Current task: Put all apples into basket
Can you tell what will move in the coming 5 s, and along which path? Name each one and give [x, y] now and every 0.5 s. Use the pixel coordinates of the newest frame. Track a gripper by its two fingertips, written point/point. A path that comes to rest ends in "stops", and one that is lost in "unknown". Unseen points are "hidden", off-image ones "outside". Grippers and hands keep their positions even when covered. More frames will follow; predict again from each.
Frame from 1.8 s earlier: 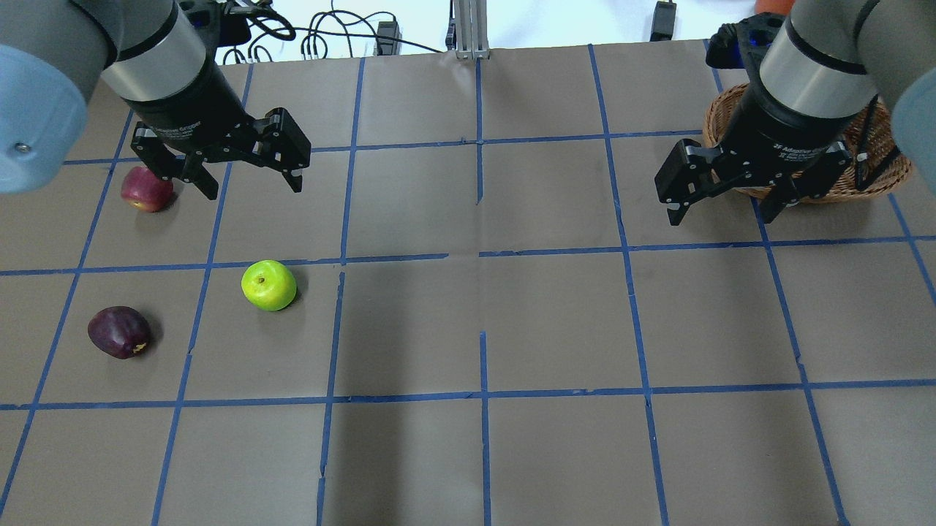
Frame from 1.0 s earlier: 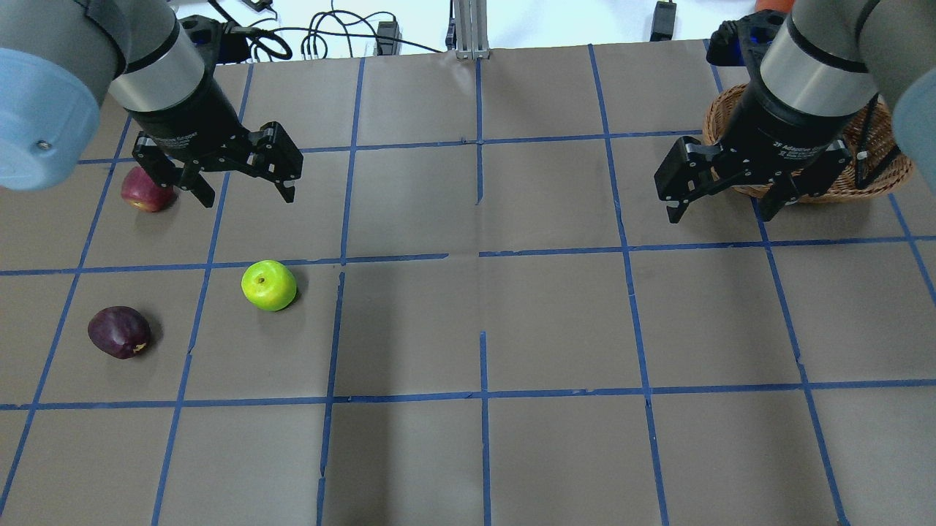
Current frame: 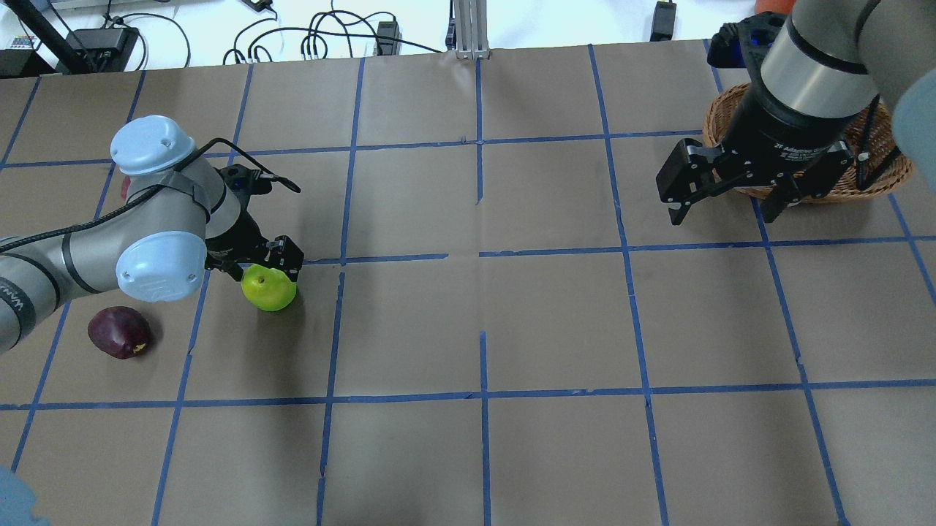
green apple: [269, 285] [275, 284] [300, 268] [432, 261] [474, 266] stops
robot's left gripper: [244, 276]/[294, 276] [255, 289]/[299, 289] [280, 273]/[325, 267] [411, 266]/[457, 253] [450, 269]/[497, 251] [357, 228]/[408, 212] [212, 237]/[270, 237] [104, 272]/[166, 260] [66, 308]/[126, 285] [81, 343]/[137, 318] [89, 349]/[145, 326]
robot's right gripper: [676, 217]/[759, 216] [676, 218]/[759, 216] [675, 216]/[759, 214] [675, 218]/[757, 215] [669, 214]/[749, 211] [635, 196]/[705, 193] [550, 213]/[614, 212] [479, 249]/[537, 249] [449, 273]/[506, 273] stops

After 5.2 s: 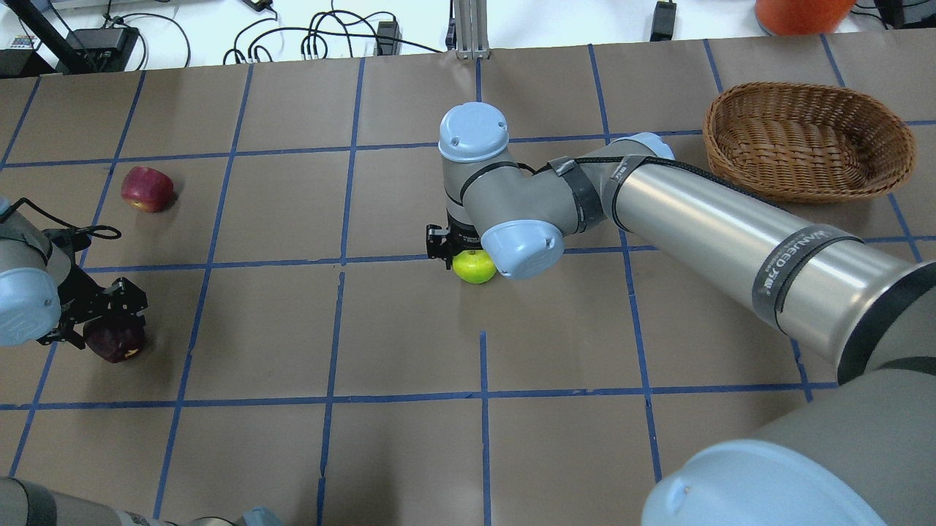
green apple: [474, 260] [590, 201] [706, 141] [806, 119] [858, 133] [852, 140] [848, 145] hidden [848, 145] stops
dark purple apple: [116, 335] [155, 302] [195, 269] [288, 244] [399, 237] [446, 248] [473, 254] stops
robot's left gripper: [87, 344]/[142, 323] [92, 327]/[139, 316] [143, 274]/[188, 269] [260, 242]/[304, 225] [406, 247]/[443, 220] [443, 258]/[480, 234] [426, 237]/[473, 213] [323, 190]/[372, 178] [185, 177]/[233, 180] [126, 163]/[170, 172] [123, 183]/[162, 193]
robot's right gripper: [452, 265]/[500, 265] [492, 201]/[541, 203] [639, 124]/[692, 123] [791, 127]/[844, 119] [841, 140]/[892, 132] [831, 129]/[890, 119] [726, 120]/[785, 110] [591, 150]/[647, 139] [489, 206]/[540, 185] [458, 252]/[505, 227] [449, 272]/[494, 247]

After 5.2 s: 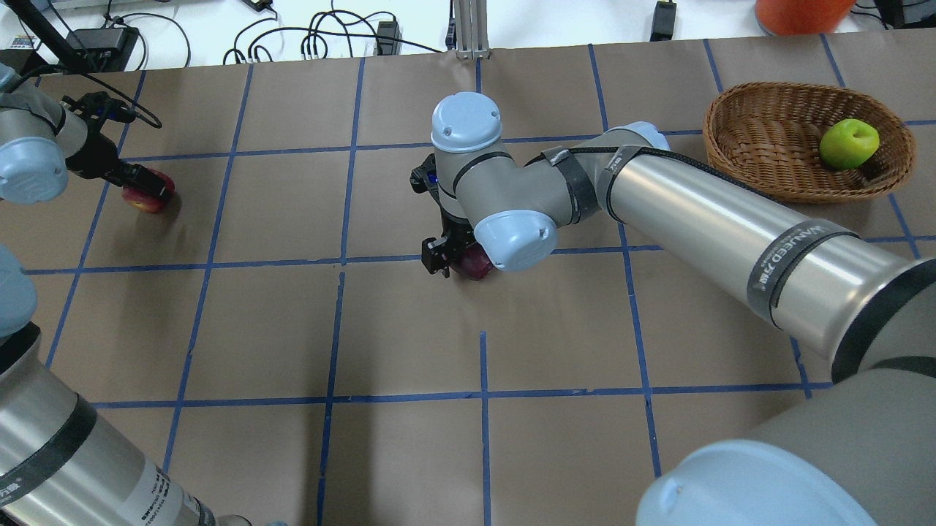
dark purple apple: [472, 254] [538, 209] [605, 164] [668, 129] [724, 133] [780, 138] [792, 140] [784, 141] stops
red apple: [148, 188] [144, 188] [140, 187] [155, 189] [236, 195] [318, 202] [382, 216] [438, 233] [484, 246] stops
robot's left gripper: [128, 186]/[166, 196] [127, 187]/[165, 198] [123, 178]/[161, 189] [132, 183]/[164, 191] [171, 185]/[206, 186] [280, 201]/[322, 192] [422, 230]/[466, 216] [455, 254]/[499, 236] [421, 240]/[472, 222] [331, 230]/[395, 215] [263, 216]/[336, 205]
robot's right gripper: [447, 273]/[491, 249] [449, 266]/[485, 245] [497, 199]/[535, 182] [676, 127]/[723, 117] [792, 129]/[840, 120] [791, 135]/[839, 130] [785, 120]/[841, 116] [759, 111]/[816, 106] [700, 118]/[756, 114] [598, 135]/[653, 131] [500, 163]/[554, 172]

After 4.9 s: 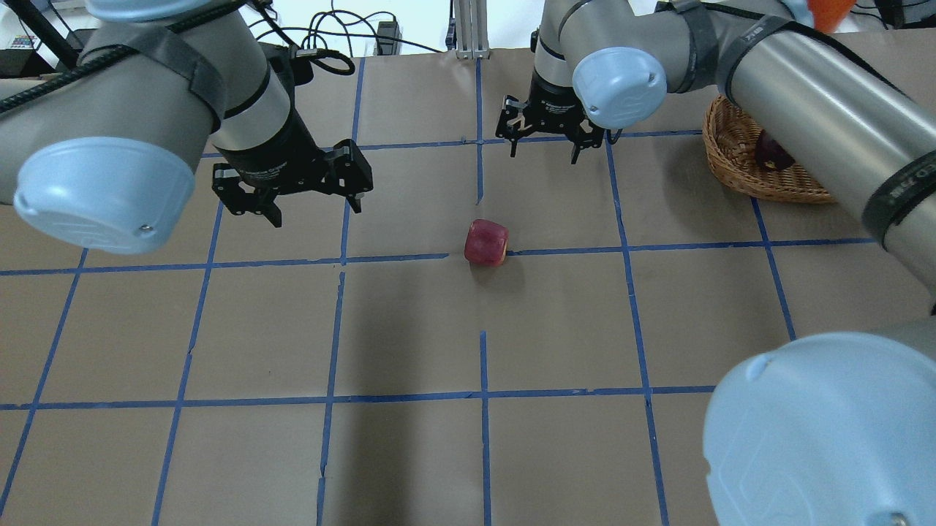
red apple: [486, 243] [486, 243] [486, 243] [486, 243] [486, 243] [504, 207] [594, 150] [706, 111] [746, 102] [753, 114] [741, 125]
robot's left gripper: [281, 219]/[353, 206] [223, 204]/[300, 194] [215, 183]/[293, 171] [215, 168]/[293, 155] [215, 160]/[293, 147] stops
robot's right gripper: [515, 155]/[570, 162] [482, 200]/[534, 211] [468, 219]/[518, 233] [463, 231]/[512, 247] [464, 237]/[509, 254] [479, 219]/[513, 231] [565, 145]/[602, 154] [688, 114]/[729, 117] [726, 105]/[768, 103] [736, 113]/[778, 112] [731, 110]/[790, 108]

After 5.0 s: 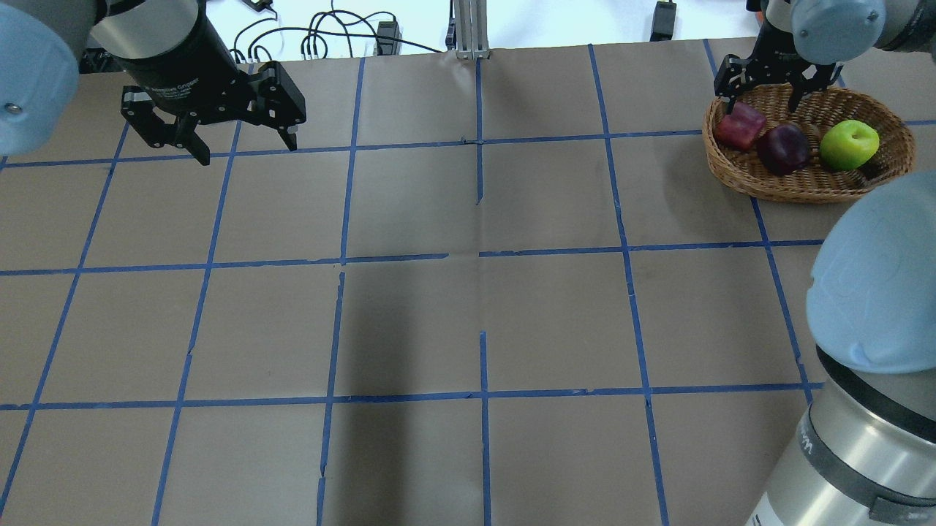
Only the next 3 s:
robot's right gripper: [732, 109]/[790, 107] [742, 100]/[808, 97] [714, 112]/[792, 107] [668, 187]/[750, 178] [673, 197]/[755, 190] [670, 188]/[752, 187] [669, 195]/[751, 196]

